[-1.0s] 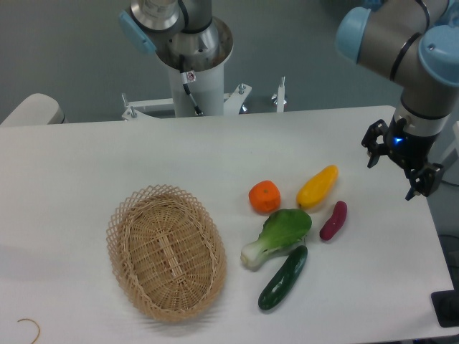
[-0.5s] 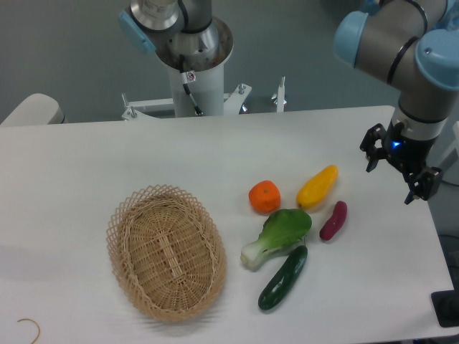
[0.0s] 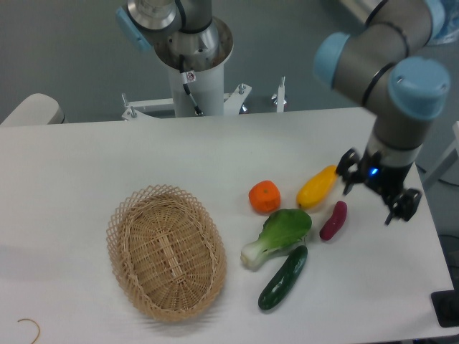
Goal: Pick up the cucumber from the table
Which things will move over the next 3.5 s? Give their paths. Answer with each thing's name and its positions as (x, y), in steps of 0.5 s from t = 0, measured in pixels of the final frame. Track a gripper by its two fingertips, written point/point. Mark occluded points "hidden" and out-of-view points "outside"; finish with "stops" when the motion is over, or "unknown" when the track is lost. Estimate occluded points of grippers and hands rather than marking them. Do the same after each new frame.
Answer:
dark green cucumber: (283, 278) (283, 278) (283, 278) (283, 278) (283, 278) (283, 279) (288, 283) (280, 263)
gripper: (388, 216)/(350, 189) (342, 265)/(299, 252) (321, 287)/(280, 274) (304, 288)/(266, 275) (300, 289)/(263, 275) (290, 287)/(273, 281) (291, 288)/(280, 284) (290, 275)/(278, 269)

